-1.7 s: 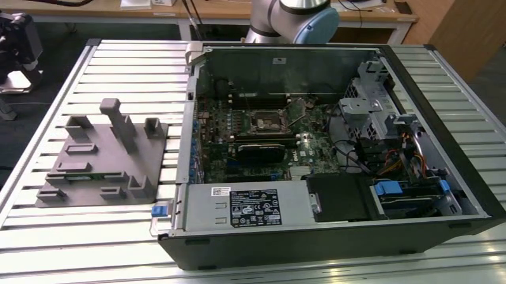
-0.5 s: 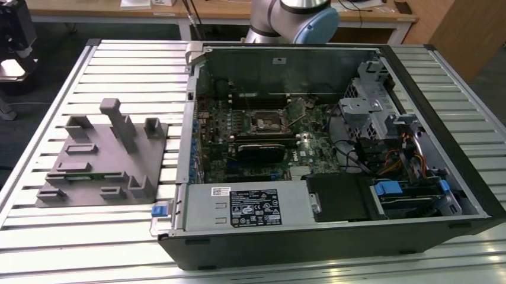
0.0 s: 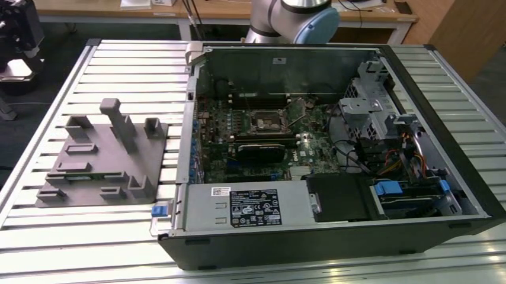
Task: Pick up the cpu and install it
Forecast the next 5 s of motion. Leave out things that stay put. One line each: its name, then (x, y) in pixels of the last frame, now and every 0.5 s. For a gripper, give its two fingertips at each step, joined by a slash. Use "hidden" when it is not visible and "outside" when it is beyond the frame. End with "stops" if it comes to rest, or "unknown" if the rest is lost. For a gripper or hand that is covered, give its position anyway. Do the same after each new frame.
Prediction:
silver square CPU: (15, 70) (21, 70) (26, 70) (28, 70) (31, 70) (34, 70) (37, 69) (41, 69) (44, 69) (47, 69) (51, 69)
gripper: (50, 87)/(21, 88) (56, 87)/(27, 87) (59, 86)/(30, 87) (61, 86)/(32, 87) (63, 86)/(35, 87) (66, 86)/(38, 87) (69, 86)/(40, 87) (72, 86)/(43, 87) (74, 86)/(46, 86) (77, 86)/(49, 86) (81, 85)/(53, 86)

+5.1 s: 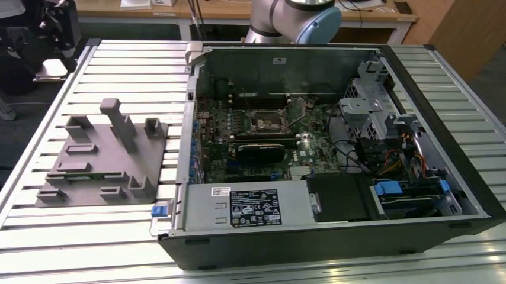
silver square CPU: (51, 69) (56, 69) (61, 69) (65, 69) (69, 69) (73, 69) (77, 69) (82, 68) (85, 67) (86, 64) (92, 64)
gripper: (82, 85)/(53, 86) (86, 85)/(58, 86) (90, 85)/(62, 86) (95, 85)/(67, 86) (99, 85)/(71, 86) (102, 85)/(74, 85) (105, 85)/(77, 85) (109, 84)/(81, 85) (111, 84)/(83, 84) (111, 81)/(83, 82) (117, 80)/(89, 81)

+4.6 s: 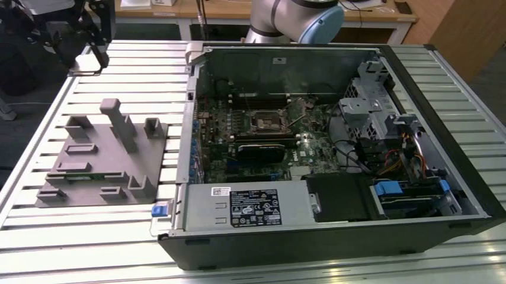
silver square CPU: (86, 64) (93, 64) (100, 64) (107, 64) (114, 64) (118, 64) (123, 64) (127, 64) (134, 64) (144, 64) (157, 64)
gripper: (112, 81)/(84, 81) (119, 80)/(91, 81) (125, 80)/(97, 81) (131, 80)/(103, 81) (137, 80)/(110, 81) (142, 80)/(115, 80) (146, 80)/(118, 80) (150, 79)/(122, 80) (155, 79)/(128, 80) (164, 79)/(137, 80) (177, 78)/(150, 79)

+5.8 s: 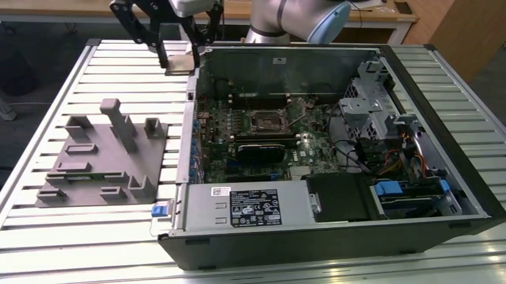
silver square CPU: (180, 64) (188, 64) (196, 65) (205, 65) (219, 66) (232, 67) (245, 67) (255, 66) (266, 65) (272, 64) (276, 63)
gripper: (198, 78)/(171, 79) (206, 78)/(179, 79) (212, 78)/(185, 79) (221, 79)/(195, 79) (234, 79)/(208, 80) (247, 79)/(221, 80) (258, 79)/(233, 80) (267, 77)/(243, 78) (277, 76)/(253, 77) (285, 74)/(261, 75) (286, 74)/(262, 75)

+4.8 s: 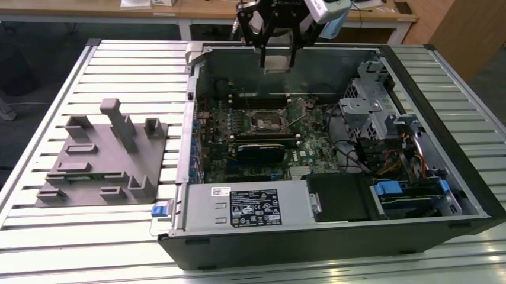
silver square CPU: (276, 63) (276, 64) (277, 64) (277, 65) (273, 65) (269, 65) (266, 66) stops
gripper: (286, 74)/(262, 75) (286, 74)/(262, 75) (287, 74)/(264, 75) (287, 75)/(264, 76) (283, 75)/(259, 76) (277, 76)/(253, 76) stops

